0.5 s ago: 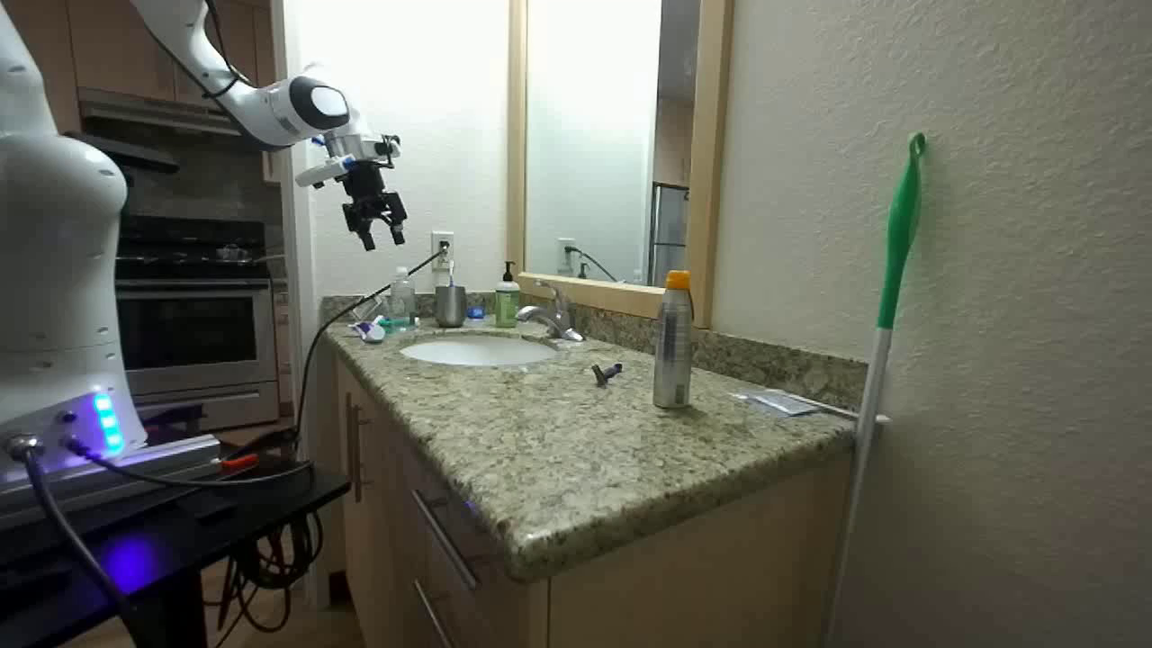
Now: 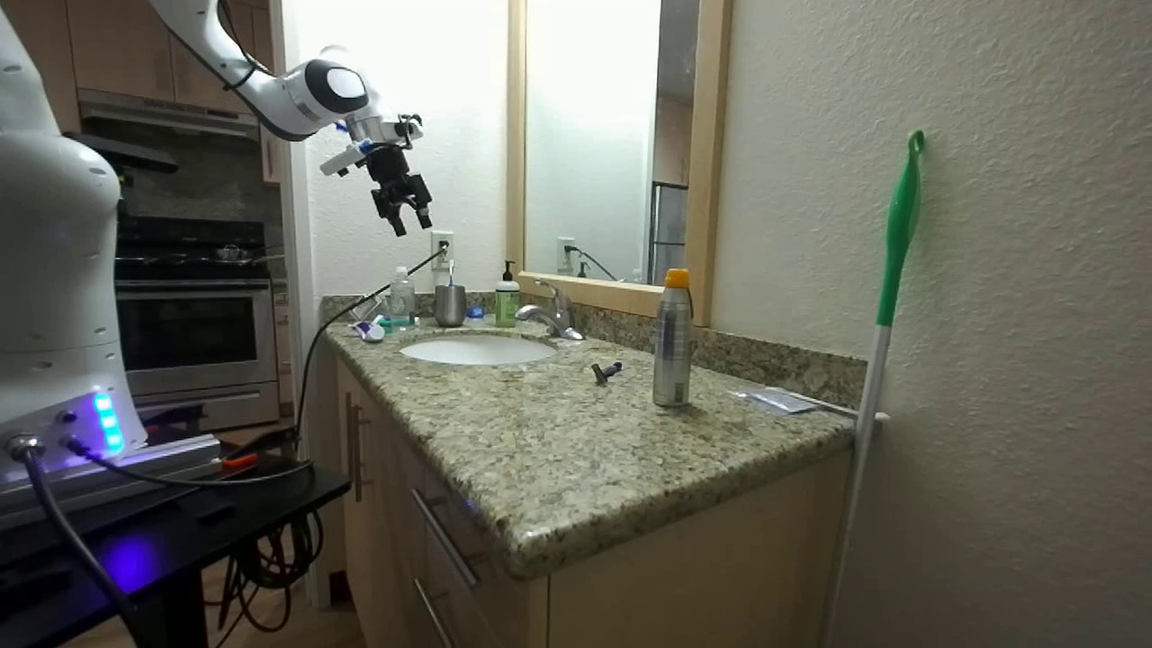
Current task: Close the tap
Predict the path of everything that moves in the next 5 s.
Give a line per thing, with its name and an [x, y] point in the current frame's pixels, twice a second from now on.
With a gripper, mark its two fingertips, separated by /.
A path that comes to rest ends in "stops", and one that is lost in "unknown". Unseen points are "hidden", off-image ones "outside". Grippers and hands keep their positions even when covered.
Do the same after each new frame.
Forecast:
black robot gripper: [401, 234]/[427, 227] [443, 241]/[462, 236] [485, 249]/[497, 244] [517, 262]/[526, 256] [526, 280]/[537, 271] [525, 286]/[538, 277] [524, 281]/[537, 272] [535, 264]/[546, 254] [533, 270]/[546, 262] [530, 280]/[543, 273] [528, 291]/[541, 286]

